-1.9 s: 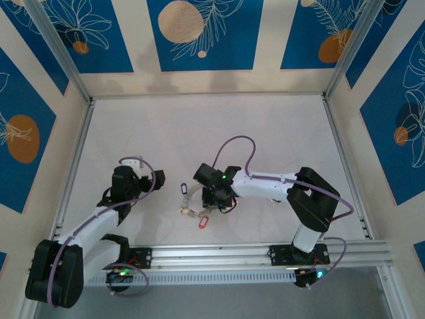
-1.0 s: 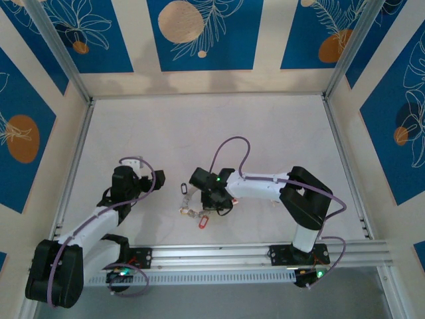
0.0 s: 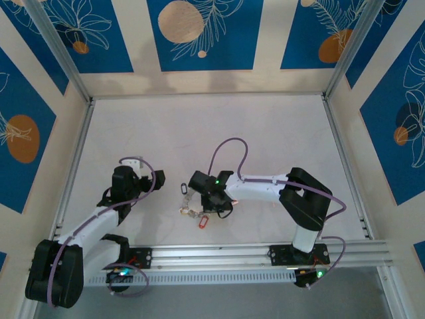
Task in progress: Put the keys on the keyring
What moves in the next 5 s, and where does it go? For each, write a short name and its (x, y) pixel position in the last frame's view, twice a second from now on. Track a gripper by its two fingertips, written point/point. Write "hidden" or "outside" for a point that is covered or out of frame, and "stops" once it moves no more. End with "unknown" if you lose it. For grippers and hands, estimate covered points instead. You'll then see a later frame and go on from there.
large metal keyring with tags: (203, 201) (203, 201) (203, 201) (202, 199) (206, 189) (206, 187) (209, 199) (211, 196) (209, 201) stops
robot's left gripper: (140, 174)/(160, 172) (140, 174)/(160, 172) (140, 174)/(160, 172) (145, 169)/(165, 168) (153, 146)/(170, 152) (184, 161)/(192, 176) (201, 183)/(203, 193) (202, 180)/(204, 189) (204, 182)/(206, 191) (206, 183)/(208, 192) (204, 184)/(206, 195)
robot's right gripper: (212, 208)/(215, 208) (211, 209)/(215, 209) (212, 210)/(214, 210) (215, 206)/(215, 206) (212, 186)/(213, 186) (209, 179)/(209, 178) (209, 186)/(209, 186) (209, 192)/(209, 191) stops

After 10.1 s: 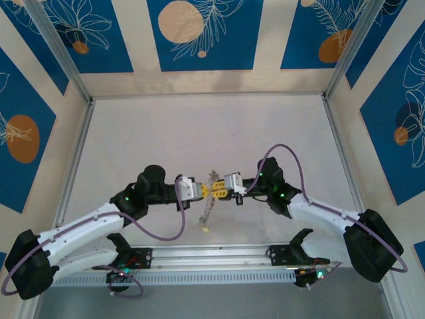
large metal keyring with tags: (210, 199) (210, 198) (210, 197) (217, 185) (244, 157) (264, 136) (272, 128) stops
robot's left gripper: (208, 190)/(208, 190) (208, 185)/(209, 195) (199, 175)/(205, 200) (188, 158)/(203, 181) (198, 159)/(216, 174) (244, 177)/(257, 185) (269, 188)/(277, 192) (269, 189)/(276, 193) (270, 191)/(275, 193) stops
robot's right gripper: (211, 193)/(211, 189) (210, 191)/(210, 191) (212, 187)/(212, 187) (219, 176)/(219, 176) (249, 146)/(249, 146) (272, 125)/(273, 125) (287, 118)/(287, 118) stops

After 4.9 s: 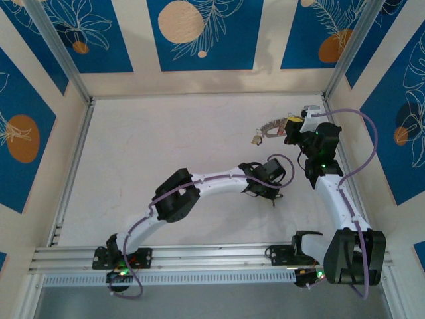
large metal keyring with tags: (276, 127) (263, 134) (250, 140) (244, 147) (240, 153) (237, 156) stops
key with black tag: (276, 198) hidden hidden hidden hidden (180, 189) (182, 186) (182, 186) (182, 186) (183, 186) (186, 187)
robot's left gripper: (272, 193)/(272, 193) (261, 190)/(261, 190) (223, 185)/(223, 185) (183, 174)/(183, 174) (177, 185)/(177, 185) (180, 179)/(180, 179) (181, 177)/(183, 177) (178, 177)/(185, 178) (180, 181)/(185, 181) stops
robot's right gripper: (289, 118)/(290, 118) (287, 119)/(288, 119) (261, 129)/(262, 129) (244, 147)/(245, 147) stops

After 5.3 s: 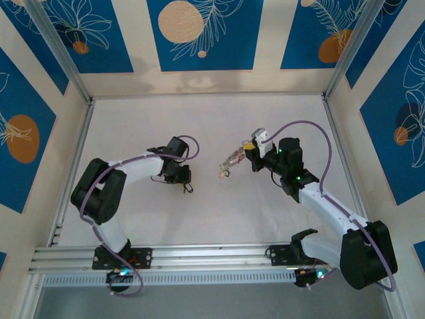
large metal keyring with tags: (236, 157) (236, 157) (236, 157) (237, 157) (237, 156) (237, 156) (235, 158) (228, 168) (218, 190) (213, 202) (209, 210)
key with black tag: (187, 187) (187, 187) (187, 188) (187, 189) (187, 189) (187, 189) (185, 186) (179, 176) (185, 187) (193, 195) (200, 202)
robot's left gripper: (184, 180)/(187, 180) (185, 181)/(188, 180) (185, 181)/(186, 181) (184, 182)/(186, 182) (184, 183)/(187, 183) (184, 184)/(186, 184) (184, 181)/(184, 181) (179, 172)/(179, 172) (184, 184)/(184, 184) (194, 194)/(194, 194) (202, 202)/(202, 202)
robot's right gripper: (245, 146)/(245, 146) (245, 146)/(245, 146) (245, 146)/(246, 146) (246, 146)/(246, 145) (246, 145)/(246, 144) (246, 145)/(246, 145) (244, 146)/(245, 146) (235, 157)/(235, 156) (221, 181)/(221, 180) (212, 197)/(212, 196) (210, 203)/(210, 203)

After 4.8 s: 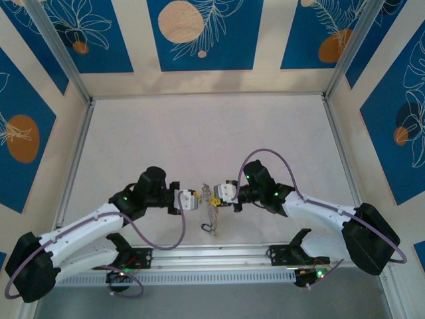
key with black tag: (199, 199) (201, 203) (202, 204) (202, 206) (203, 207) (204, 208) (204, 209) (205, 210) (204, 211) (196, 204) (189, 199)
robot's left gripper: (199, 198)/(199, 198) (203, 202)/(203, 202) (202, 201)/(202, 201) (202, 205)/(202, 205) (204, 205)/(204, 205) (203, 205)/(203, 205) (203, 205)/(203, 205) (205, 204)/(205, 204) (204, 203)/(204, 203) (196, 197)/(196, 197) (176, 194)/(176, 194)

